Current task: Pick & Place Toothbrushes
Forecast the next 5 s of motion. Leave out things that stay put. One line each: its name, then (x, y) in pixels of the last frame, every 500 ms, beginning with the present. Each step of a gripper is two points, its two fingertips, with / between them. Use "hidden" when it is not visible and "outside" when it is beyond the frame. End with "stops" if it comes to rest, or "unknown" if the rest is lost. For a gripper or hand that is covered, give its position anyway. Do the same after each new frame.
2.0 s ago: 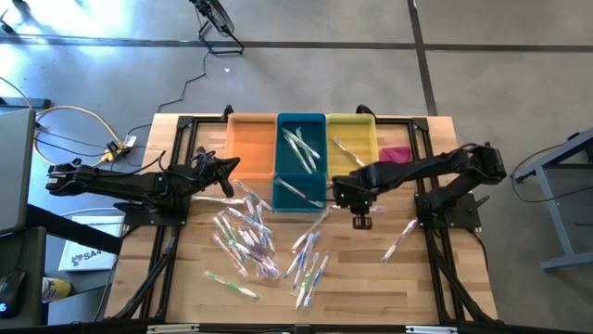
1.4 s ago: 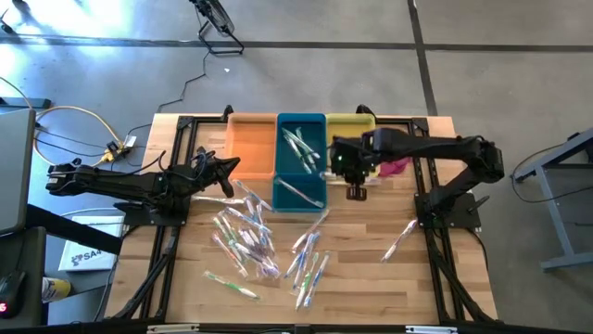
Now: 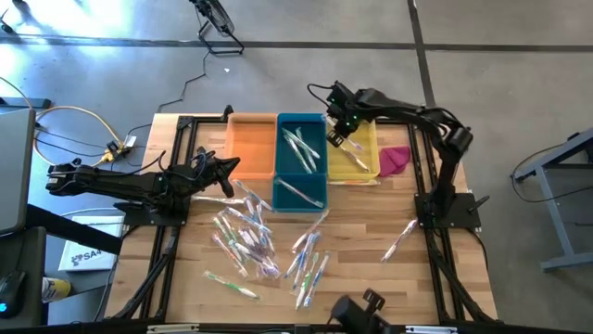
wrapped purple and white toothbrush: (343, 133) (347, 136) (348, 137) (349, 139) (350, 142) stops
robot's right gripper: (340, 134)/(341, 133) (346, 136)/(347, 136) (345, 136)/(346, 136) (346, 140)/(347, 139) (345, 141)/(348, 138) (344, 141)/(348, 137) (332, 128)/(336, 125) (319, 124)/(323, 121) (315, 110)/(319, 106) (334, 131)/(337, 127) (345, 141)/(348, 136)

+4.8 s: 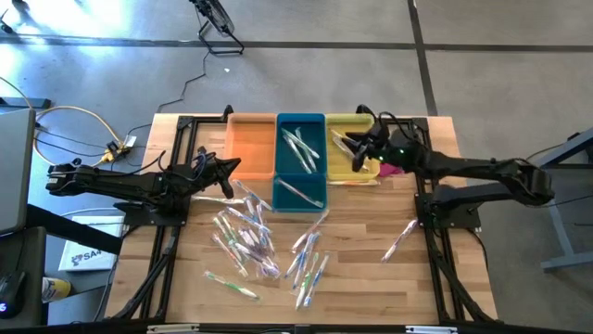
robot's left gripper: (241, 160)/(241, 160) (241, 160)/(241, 160) (241, 160)/(241, 160) (243, 163)/(243, 163) (249, 175)/(249, 175) (254, 182)/(254, 182) (258, 197)/(258, 197) (250, 212)/(250, 212) (245, 210)/(246, 211) (242, 209)/(244, 215) (243, 211)/(245, 219)

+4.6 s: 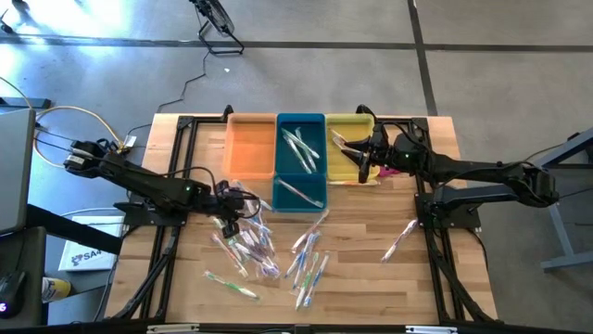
wrapped blue and white toothbrush: (248, 220) (248, 220) (248, 220) (248, 220) (249, 221) (250, 220) (252, 218) (255, 215) (250, 188) (235, 156) (236, 158)
robot's left gripper: (243, 209)/(244, 215) (243, 211)/(246, 220) (242, 212)/(245, 221) (243, 210)/(245, 220) (244, 212)/(246, 222) (247, 216)/(248, 222) (246, 220)/(247, 223) (248, 219)/(248, 222) (250, 193)/(251, 196) (235, 158)/(237, 160) (237, 161)/(239, 163)

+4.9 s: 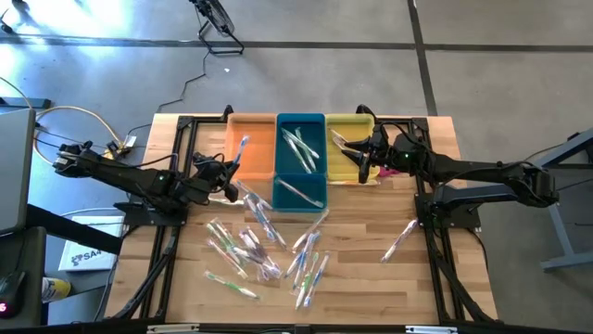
wrapped blue and white toothbrush: (236, 159) (237, 155) (241, 142) (243, 132) (251, 132) (252, 143) stops
robot's left gripper: (237, 162)/(240, 164) (238, 158)/(240, 160) (242, 148)/(244, 149) (243, 139)/(245, 141) (251, 139)/(252, 140) (250, 148)/(251, 149) stops

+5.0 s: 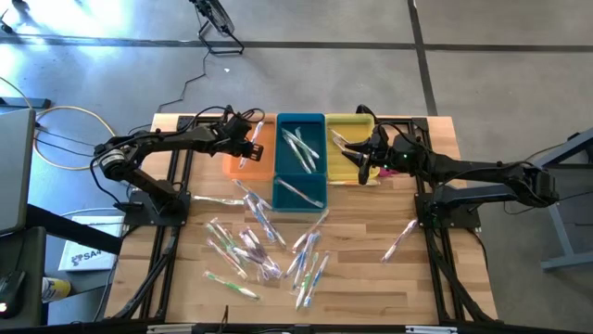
robot's left gripper: (249, 149)/(251, 150) (246, 148)/(249, 149) (248, 154)/(251, 155) (247, 153)/(253, 155) (247, 153)/(253, 155) (248, 153)/(255, 155) (251, 151)/(257, 153) (250, 143)/(257, 147) (264, 144)/(269, 151) (260, 147)/(264, 155) (240, 150)/(243, 158)

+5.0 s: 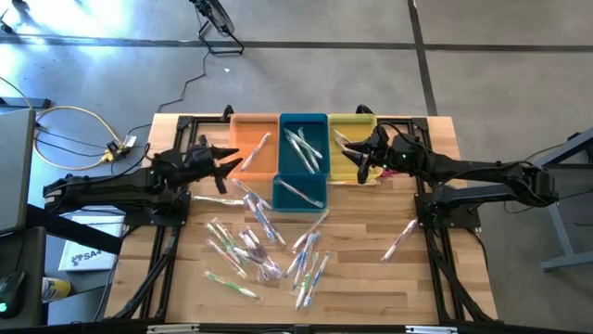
robot's left gripper: (240, 150)/(243, 158) (238, 151)/(241, 158) (239, 153)/(241, 160) (239, 154)/(242, 161) (239, 155)/(242, 162) (240, 157)/(242, 164) (244, 161)/(246, 168) (251, 177)/(251, 180) (249, 189)/(249, 189) (247, 200)/(247, 200) (245, 199)/(245, 199)

